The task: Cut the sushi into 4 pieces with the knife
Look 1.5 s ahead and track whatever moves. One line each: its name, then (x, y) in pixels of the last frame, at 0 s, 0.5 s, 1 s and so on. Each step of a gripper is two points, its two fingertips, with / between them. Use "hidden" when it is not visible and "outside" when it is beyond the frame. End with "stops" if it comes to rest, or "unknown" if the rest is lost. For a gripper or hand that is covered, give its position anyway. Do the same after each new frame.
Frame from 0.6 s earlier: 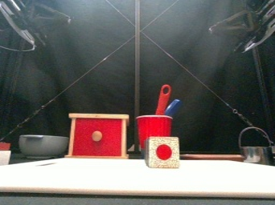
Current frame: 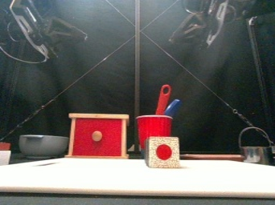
left gripper: (57, 57)/(86, 37) (58, 61)/(88, 42) (56, 64)/(86, 46) (55, 67)/(84, 50)
right gripper: (170, 41)/(201, 48) (156, 76)/(165, 73) (160, 89)/(163, 87) (165, 102)/(161, 101)

